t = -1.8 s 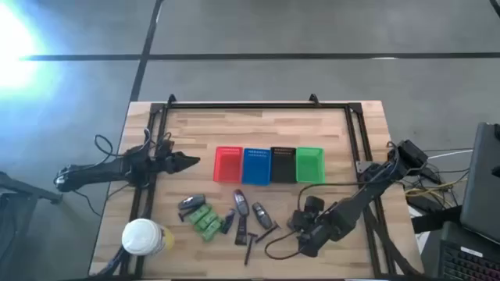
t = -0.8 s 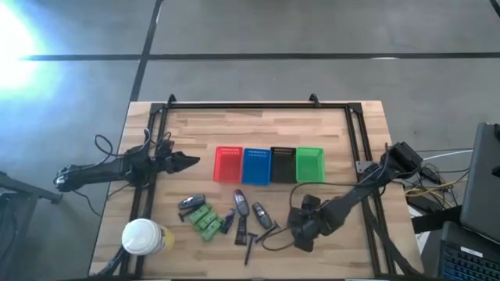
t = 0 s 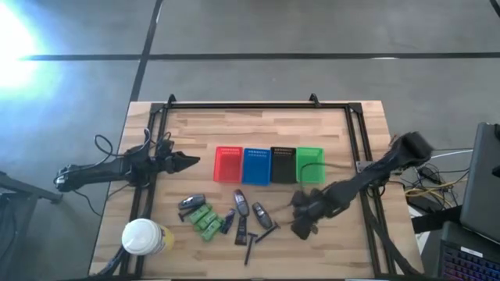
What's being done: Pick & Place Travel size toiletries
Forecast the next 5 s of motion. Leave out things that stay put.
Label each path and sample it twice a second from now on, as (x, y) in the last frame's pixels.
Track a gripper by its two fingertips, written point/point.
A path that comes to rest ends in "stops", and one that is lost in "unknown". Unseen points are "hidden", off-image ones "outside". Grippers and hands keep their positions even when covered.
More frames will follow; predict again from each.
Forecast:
dark gray deodorant stick: (312, 223) hidden hidden (313, 162) (313, 163) (311, 163) (311, 163) hidden hidden hidden (309, 162)
robot's left gripper: (201, 161)/(201, 163) (201, 161)/(201, 163) (201, 160)/(201, 161) (198, 170)/(201, 176) (198, 178)/(201, 184) (198, 182)/(198, 189) (198, 182)/(197, 191) (198, 181)/(198, 190) (198, 180)/(199, 187) (210, 183)/(205, 195) (203, 184)/(200, 196)
robot's right gripper: (295, 219)/(300, 212) (302, 161)/(310, 161) (296, 163)/(308, 159) (281, 195)/(291, 184) (260, 217)/(271, 204) (257, 220)/(269, 209) (262, 213)/(269, 207) (307, 168)/(317, 166) (312, 163)/(326, 162) (295, 176)/(309, 167) (255, 198)/(270, 190)

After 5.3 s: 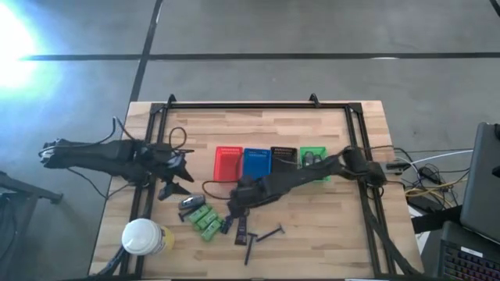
dark gray deodorant stick: (191, 202) (191, 202) (191, 202) (191, 202) (191, 202) (191, 202) (191, 202) (191, 197) (190, 193) (191, 191) (202, 188)
robot's left gripper: (192, 181)/(189, 193) (187, 183)/(184, 195) (187, 183)/(184, 194) (188, 182)/(185, 194) (187, 184)/(185, 195) (187, 186)/(188, 198) (192, 185)/(194, 199) (188, 189)/(190, 202) (188, 186)/(190, 198) (186, 185)/(188, 196) (203, 183)/(204, 193)
robot's right gripper: (238, 205)/(253, 197) (241, 208)/(255, 200) (248, 202)/(255, 197) (293, 169)/(303, 167) (304, 166)/(319, 166) (293, 166)/(312, 164) (296, 169)/(315, 165) (296, 169)/(315, 165) (296, 169)/(315, 165) (295, 169)/(313, 166) (260, 184)/(275, 178)

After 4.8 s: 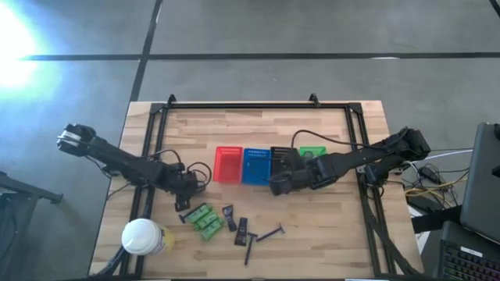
dark gray deodorant stick: (193, 190) (216, 183) (236, 190) (237, 190) (242, 191) (287, 178) (308, 170) (308, 168) stops
robot's left gripper: (190, 187)/(191, 195) (216, 180)/(216, 190) (236, 183)/(236, 194) (239, 182)/(238, 193) (240, 183)/(240, 195) (226, 176)/(227, 196) (215, 174)/(217, 192) (214, 173)/(216, 192) (214, 173)/(216, 192) (204, 183)/(204, 201) (195, 201)/(198, 218)
robot's right gripper: (272, 179)/(288, 172) (246, 180)/(259, 179) (237, 187)/(250, 186) (237, 188)/(249, 187) (240, 189)/(246, 188) (268, 183)/(276, 182) (317, 167)/(326, 167) (316, 164)/(325, 165) (314, 164)/(329, 165) (301, 169)/(318, 166) (297, 172)/(314, 167)

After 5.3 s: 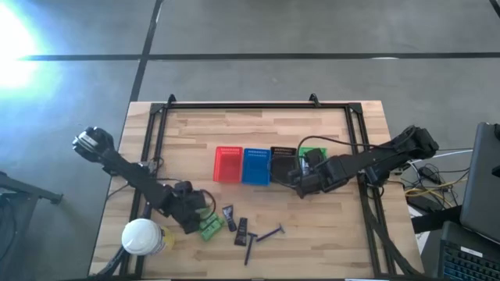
small green bottle: (199, 214) (200, 213) (201, 213) (201, 212) (200, 212) (208, 197) (218, 178) (227, 164) (232, 169) stops
robot's left gripper: (197, 201)/(201, 218) (197, 208)/(201, 222) (198, 206)/(201, 216) (198, 203)/(200, 214) (201, 205)/(202, 215) (204, 206)/(206, 212) (218, 166)/(224, 166) (221, 166)/(229, 166) (210, 204)/(211, 214) (206, 215)/(209, 227) (207, 217)/(211, 228)

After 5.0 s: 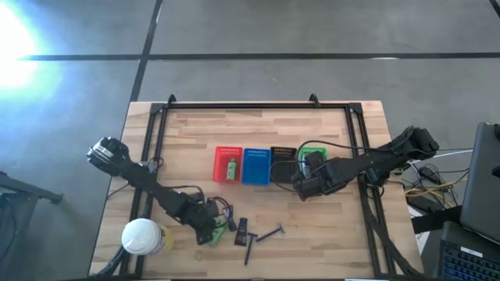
small green bottle: (210, 223) (218, 187) (220, 175) (221, 167) stops
small green bottle: (216, 234) (216, 234) (216, 234) (216, 234) (216, 234) (215, 233) (218, 214) (221, 189) (225, 172) (227, 164) (227, 164)
robot's left gripper: (207, 217)/(211, 228) (218, 189)/(223, 192) (222, 160)/(229, 162) (224, 174)/(232, 181) (206, 217)/(217, 225) (214, 222)/(225, 231) (213, 222)/(218, 227) (216, 202)/(221, 208) (223, 154)/(229, 157) (215, 156)/(226, 165) (183, 188)/(191, 201)

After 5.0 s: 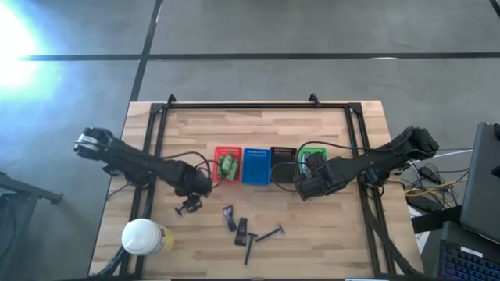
dark disposable razor: (187, 205) (191, 207) hidden hidden hidden hidden hidden (255, 170) (260, 165) stops
robot's left gripper: (183, 188)/(191, 201) (183, 197)/(190, 207) (189, 200)/(194, 210) (190, 206)/(194, 215) (195, 209)/(195, 211) (220, 199)/(221, 200) (249, 175)/(250, 175) (256, 172)/(257, 173) (260, 167)/(261, 167) (262, 165)/(263, 165) (264, 164)/(265, 164)
robot's right gripper: (304, 175)/(321, 167) (304, 175)/(321, 167) (304, 175)/(320, 168) (304, 175)/(321, 168) (303, 176)/(320, 169) (303, 179)/(320, 173) (304, 176)/(321, 172) (292, 178)/(308, 174) (263, 162)/(275, 161) (261, 156)/(269, 156) (263, 153)/(267, 153)

